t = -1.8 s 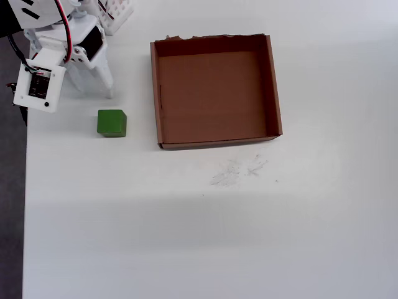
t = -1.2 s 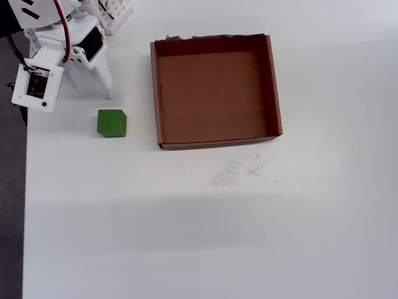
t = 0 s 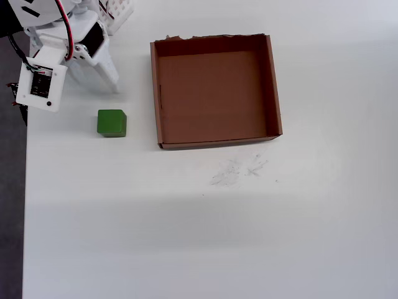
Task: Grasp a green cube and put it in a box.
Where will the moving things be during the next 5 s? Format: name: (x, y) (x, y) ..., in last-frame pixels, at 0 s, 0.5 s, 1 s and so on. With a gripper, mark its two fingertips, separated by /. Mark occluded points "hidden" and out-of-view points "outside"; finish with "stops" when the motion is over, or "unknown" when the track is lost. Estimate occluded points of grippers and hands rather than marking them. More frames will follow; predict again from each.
green cube: (112, 123) (112, 123) (112, 123) (112, 123) (112, 123) (112, 123) (111, 123) (112, 126) (114, 125) (113, 123) (128, 123)
gripper: (83, 90)/(100, 94) (83, 122)/(116, 123) (89, 141)/(121, 138) (98, 140)/(121, 136) (103, 136)/(120, 133) (104, 140)/(116, 138) (104, 141)/(112, 140) (105, 144)/(113, 143) (106, 145)/(114, 144) (106, 144)/(113, 143) (117, 145)/(125, 145)

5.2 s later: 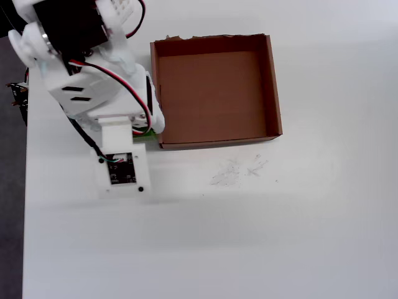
green cube: (139, 123) hidden hidden hidden (194, 70) stops
gripper: (138, 142)/(146, 141) (189, 106)/(196, 104) (184, 80)/(192, 77) (183, 82)/(198, 77) (136, 116)/(147, 115) (95, 102)/(101, 102) (96, 100)/(101, 100) (92, 88)/(98, 87) (91, 87)/(98, 87) (91, 87)/(102, 87) (91, 87)/(102, 87)

